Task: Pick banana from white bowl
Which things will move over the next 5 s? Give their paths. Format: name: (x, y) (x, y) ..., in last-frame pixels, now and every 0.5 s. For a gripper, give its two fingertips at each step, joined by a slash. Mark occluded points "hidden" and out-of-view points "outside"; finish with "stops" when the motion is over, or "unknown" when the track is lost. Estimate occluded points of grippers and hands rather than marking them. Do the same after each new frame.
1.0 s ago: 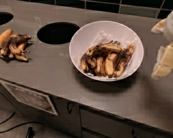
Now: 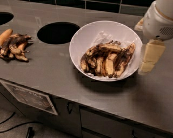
robot gripper: (143, 73)/(136, 29) (133, 69)/(123, 27) (123, 65)/(113, 28) (120, 63)/(112, 32) (117, 61)/(111, 36) (114, 60)/(108, 37) (111, 58)/(106, 39) (110, 58)/(105, 42) (109, 59)/(104, 43) (109, 59)/(104, 44) (107, 57)/(103, 45)

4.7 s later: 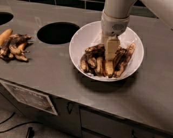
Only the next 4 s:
overripe brown-spotted banana: (104, 49) (104, 49) (103, 50) (102, 51) (102, 51) (102, 51) (101, 49) (101, 46) (101, 43)
robot gripper: (109, 59)/(104, 44) (107, 56)/(103, 45) (105, 54)/(103, 45) (104, 54)/(102, 46) (104, 54)/(102, 47) (103, 55)/(101, 47) (102, 53)/(100, 45) (102, 50)/(100, 42) (101, 47)/(99, 39)

